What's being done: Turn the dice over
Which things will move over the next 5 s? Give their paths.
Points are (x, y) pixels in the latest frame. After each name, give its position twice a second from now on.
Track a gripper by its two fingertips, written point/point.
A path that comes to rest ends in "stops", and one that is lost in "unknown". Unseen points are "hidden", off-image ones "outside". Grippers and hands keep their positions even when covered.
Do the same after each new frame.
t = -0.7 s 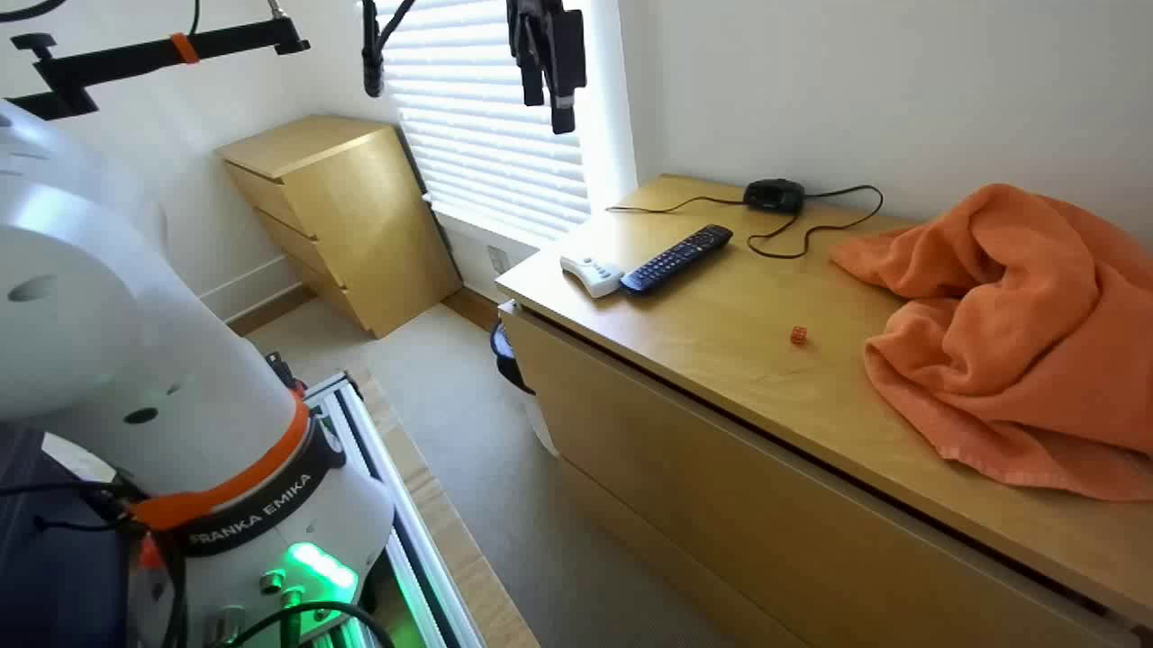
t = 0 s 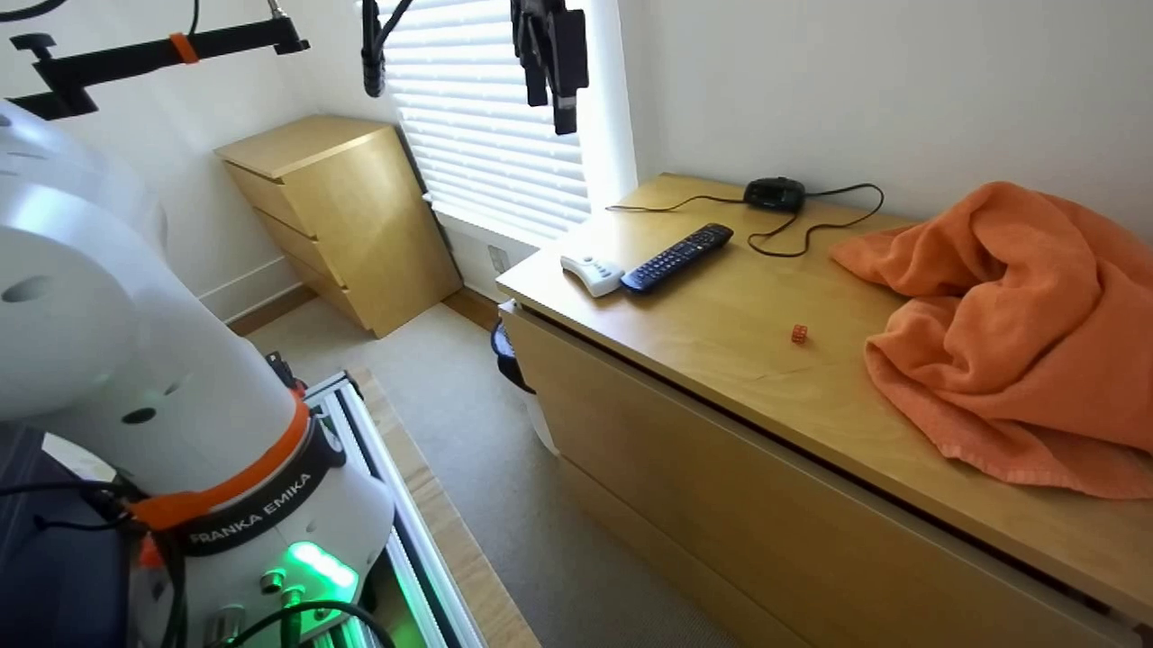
gripper: (569, 134)/(541, 110) (659, 209)/(649, 170) (732, 277)/(745, 226) (735, 271)/(747, 221) (769, 316)/(799, 272) (777, 341)/(808, 305) (791, 347)/(821, 310) (787, 352)/(814, 315) (787, 357)/(810, 320) (797, 344)/(806, 328) (794, 334)/(799, 326)

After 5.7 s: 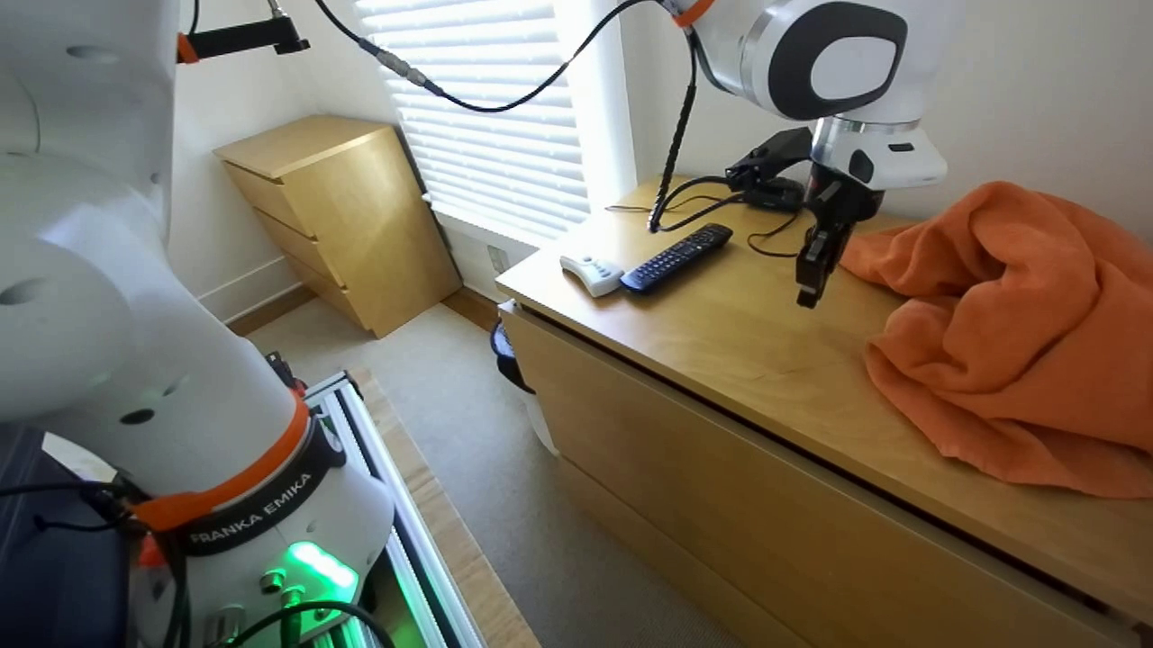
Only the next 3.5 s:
gripper: (807, 306)/(811, 300) (815, 324)/(819, 318) (833, 334)/(838, 328) (831, 332)/(836, 326) (823, 336)/(834, 323) (807, 336)/(833, 309) (830, 310)/(858, 279) (840, 298)/(866, 265)

